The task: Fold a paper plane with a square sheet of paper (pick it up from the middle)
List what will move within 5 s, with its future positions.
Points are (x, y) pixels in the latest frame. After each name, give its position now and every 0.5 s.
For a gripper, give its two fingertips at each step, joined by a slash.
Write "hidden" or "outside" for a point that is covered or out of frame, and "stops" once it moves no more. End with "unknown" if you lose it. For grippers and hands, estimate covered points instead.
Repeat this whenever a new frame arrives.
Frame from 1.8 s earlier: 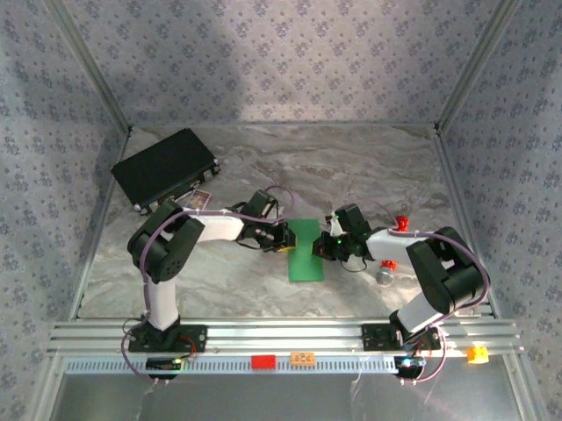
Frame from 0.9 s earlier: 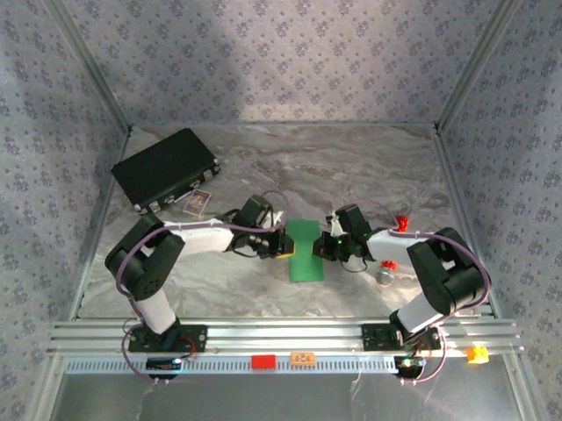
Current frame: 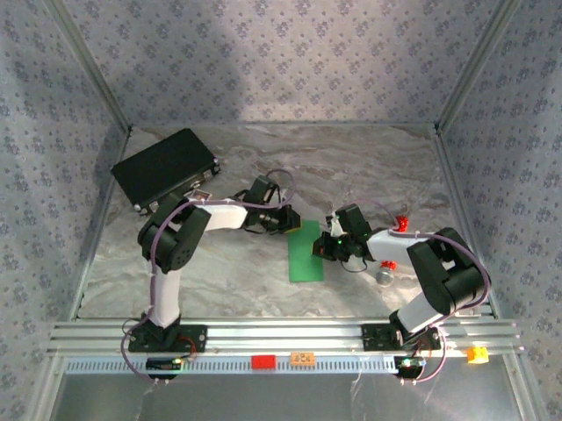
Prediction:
robot's left gripper: (299, 227)/(301, 226) (295, 226)/(297, 225) (295, 226)/(296, 225) (295, 226)/(296, 226) (295, 226)/(296, 226) (295, 226)/(297, 226) (296, 226)/(297, 226) (296, 226)/(298, 226) (296, 226)/(300, 224) (288, 217)/(300, 214) (271, 229)/(284, 227)
robot's right gripper: (314, 253)/(314, 253) (316, 254)/(319, 255) (328, 260)/(336, 265) (322, 274)/(330, 280) (320, 278)/(328, 283) (317, 271)/(324, 277) (313, 258)/(322, 264) (315, 256)/(320, 261) (318, 261)/(320, 262) (317, 259)/(317, 259) (313, 254)/(316, 256)

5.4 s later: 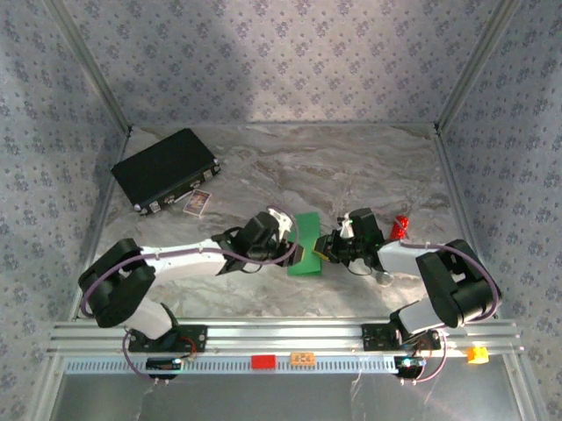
robot's left gripper: (289, 247)/(301, 252) (306, 261)/(319, 274) (304, 261)/(316, 276) (307, 262)/(320, 282) (310, 263)/(317, 275) (313, 269)/(313, 269) (308, 258)/(308, 258) (311, 260)/(311, 260) (307, 256)/(311, 258) (307, 254)/(311, 257) (309, 253)/(309, 253)
robot's right gripper: (313, 248)/(315, 251) (314, 249)/(316, 250) (315, 249)/(316, 250) (315, 249)/(317, 250) (315, 248)/(317, 250) (316, 245)/(318, 247) (335, 239)/(339, 243) (318, 262)/(319, 263) (314, 253)/(314, 253) stops

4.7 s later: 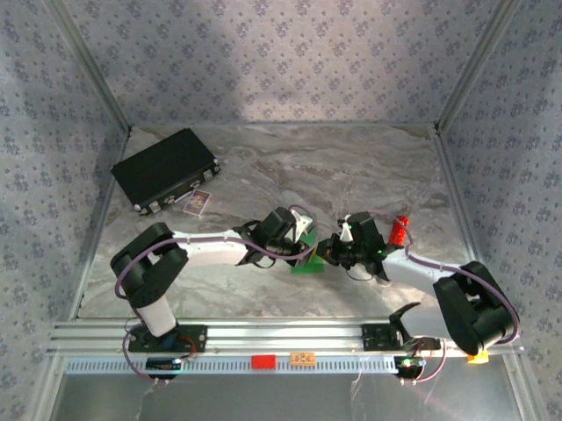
robot's left gripper: (308, 253)/(310, 254) (308, 252)/(308, 252) (305, 251)/(305, 251) (300, 250)/(300, 250) (296, 252)/(296, 252) (298, 255)/(298, 255) (298, 256)/(298, 256) (297, 252)/(297, 252) stops
robot's right gripper: (314, 252)/(315, 252) (317, 256)/(318, 257) (319, 262)/(320, 263) (319, 262)/(319, 262) (319, 262)/(319, 262) (319, 257)/(319, 257) (316, 260)/(316, 260) stops

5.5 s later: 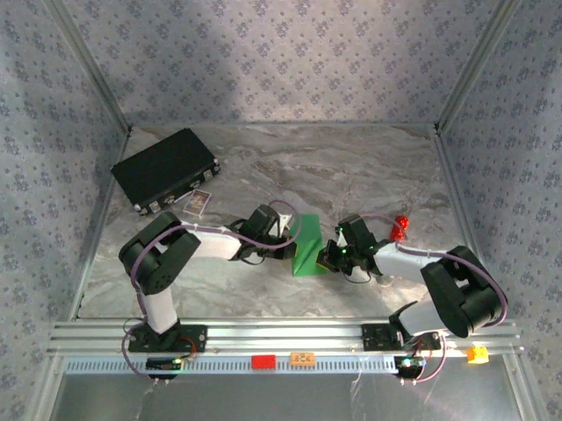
robot's right gripper: (318, 261)/(318, 262) (316, 259)/(317, 260) (318, 265)/(319, 265) (318, 265)/(319, 265) (318, 265)/(319, 265) (318, 264)/(319, 265) (319, 264)/(319, 265) (319, 264)/(319, 265) (316, 252)/(317, 252) (305, 249)/(305, 250) (309, 257)/(309, 257)

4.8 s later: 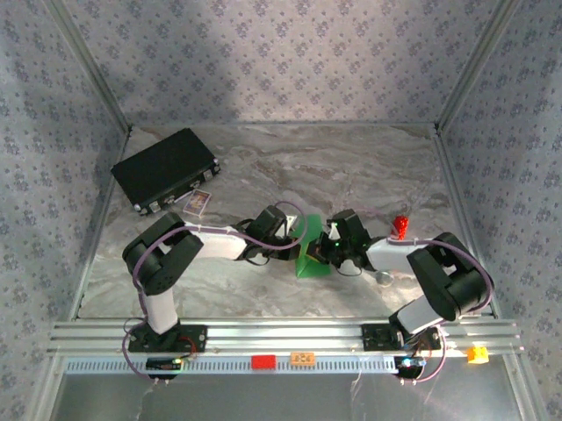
robot's left gripper: (299, 253)/(299, 253) (299, 253)/(299, 253) (299, 253)/(299, 253) (299, 253)/(299, 253) (299, 253)/(299, 253) (299, 253)/(299, 253) (299, 253)/(299, 253) (299, 253)/(299, 253) (299, 253)/(299, 253) (292, 245)/(299, 246) (306, 263)/(306, 263)
robot's right gripper: (306, 253)/(306, 253) (310, 255)/(310, 255) (316, 250)/(317, 251) (317, 243)/(317, 243) (322, 245)/(323, 246) (323, 234)/(324, 235) (313, 250)/(313, 250) (314, 252)/(314, 252) (308, 256)/(308, 256) stops

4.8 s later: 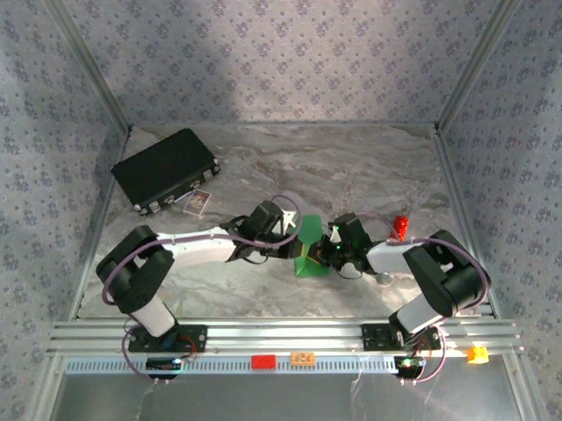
robot's left gripper: (302, 251)/(302, 251) (308, 267)/(308, 267) (306, 270)/(306, 270) (302, 274)/(302, 274) (300, 273)/(300, 273) (305, 268)/(305, 268) stops
robot's right gripper: (307, 255)/(308, 255) (308, 255)/(308, 255) (308, 254)/(308, 255) (308, 255)/(308, 255) (308, 255)/(309, 255) (308, 255)/(309, 255) (307, 246)/(307, 247) (308, 257)/(309, 257) (318, 248)/(318, 248) (326, 242)/(327, 243) (318, 244)/(319, 244)

